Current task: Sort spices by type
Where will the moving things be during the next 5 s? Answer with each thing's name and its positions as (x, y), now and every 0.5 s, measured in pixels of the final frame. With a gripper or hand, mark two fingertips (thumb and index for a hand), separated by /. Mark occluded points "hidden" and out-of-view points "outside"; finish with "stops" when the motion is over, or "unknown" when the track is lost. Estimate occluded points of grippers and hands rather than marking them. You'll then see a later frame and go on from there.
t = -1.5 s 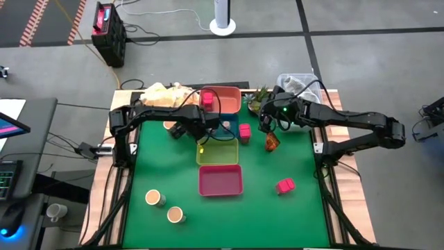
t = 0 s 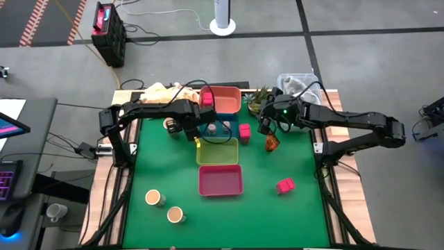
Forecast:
hand on the left: (167, 249)/(173, 247) (162, 249)/(168, 245) (158, 249)/(164, 244) (156, 249)/(161, 246) outside outside outside outside outside outside outside
robot's left gripper: (194, 123)/(183, 126) (192, 124)/(182, 127) (192, 122)/(182, 125) (192, 122)/(184, 125) (191, 116)/(183, 120) (200, 99)/(195, 108) (213, 92)/(215, 102) (216, 95)/(221, 102) (212, 98)/(219, 103) (212, 98)/(220, 103) (216, 91)/(224, 99)

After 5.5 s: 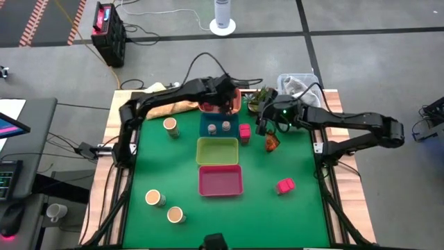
robot's left gripper: (225, 95)/(228, 105) (210, 98)/(215, 107) (200, 116)/(204, 126) (196, 123)/(199, 133) (195, 122)/(199, 132) (194, 123)/(198, 132) (194, 123)/(197, 133) (194, 124)/(197, 133) (194, 123)/(197, 133) (196, 125)/(199, 135) (196, 130)/(198, 141)
robot's right gripper: (246, 113)/(249, 103) (235, 110)/(238, 100) (227, 101)/(230, 93) (231, 101)/(233, 92) (227, 106)/(228, 98) (220, 105)/(221, 97) (226, 103)/(227, 95) (220, 107)/(220, 100) (226, 111)/(227, 103) (239, 128)/(245, 117) (240, 132)/(252, 121)

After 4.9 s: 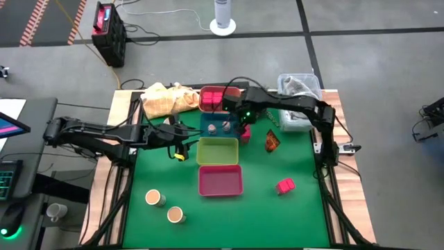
pink-lidded spice container: (245, 133) (245, 133) (245, 133) (246, 134) hidden hidden hidden (232, 98) (231, 99) stops
robot's left gripper: (196, 129)/(199, 140) (192, 131)/(195, 142) (191, 136)/(193, 147) (190, 137)/(192, 148) (190, 137)/(192, 148) (190, 138)/(191, 149) (189, 135)/(192, 145) (194, 134)/(196, 145) stops
robot's right gripper: (242, 130)/(253, 119) (238, 132)/(250, 122) (239, 136)/(251, 127) (240, 137)/(253, 128) (245, 141)/(254, 133) (250, 139)/(255, 131) (243, 122)/(247, 114) (232, 100)/(239, 95) (230, 105)/(237, 101) (227, 105)/(235, 101) (221, 106)/(231, 101)

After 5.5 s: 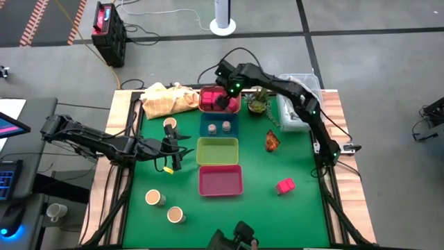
hand on the right: (244, 249)/(254, 240) (248, 249)/(258, 240) (246, 249)/(251, 235) (246, 249)/(252, 233) (246, 248)/(252, 232) (246, 247)/(252, 229) (247, 246)/(252, 226) (245, 248)/(255, 231) outside outside outside

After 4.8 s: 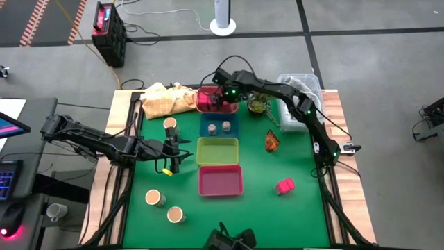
pink-lidded spice container: (285, 186) (285, 186) (285, 186) (285, 186) (285, 186) hidden hidden hidden hidden (280, 176) (261, 145)
robot's left gripper: (192, 142)/(193, 153) (192, 143)/(193, 153) (191, 142)/(192, 153) (183, 141)/(184, 152) (182, 143)/(184, 154) (182, 142)/(183, 153) (179, 137)/(182, 148) stops
robot's right gripper: (217, 104)/(228, 103) (215, 103)/(226, 101) (222, 101)/(231, 95) (226, 130)/(231, 117) (260, 177)/(260, 161) (283, 192)/(283, 176) (291, 195)/(290, 180) (291, 191)/(289, 176) (285, 192)/(282, 177) (284, 184)/(283, 173) (256, 152)/(260, 143)

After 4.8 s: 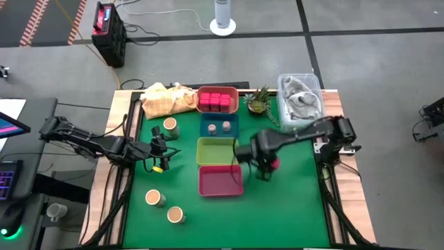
pink-lidded spice container: (271, 164) (246, 116) (239, 96) (237, 97) (237, 99) (236, 101) (236, 102) (235, 102) (235, 101) hidden hidden
robot's right gripper: (268, 168)/(271, 158) (239, 118)/(247, 113) (234, 93)/(242, 91) (230, 96)/(238, 94) (228, 94)/(237, 91) (232, 98)/(241, 96) (233, 103)/(242, 102) (230, 103)/(239, 103) (233, 101)/(239, 95) (230, 104)/(230, 95) (230, 107)/(228, 97)

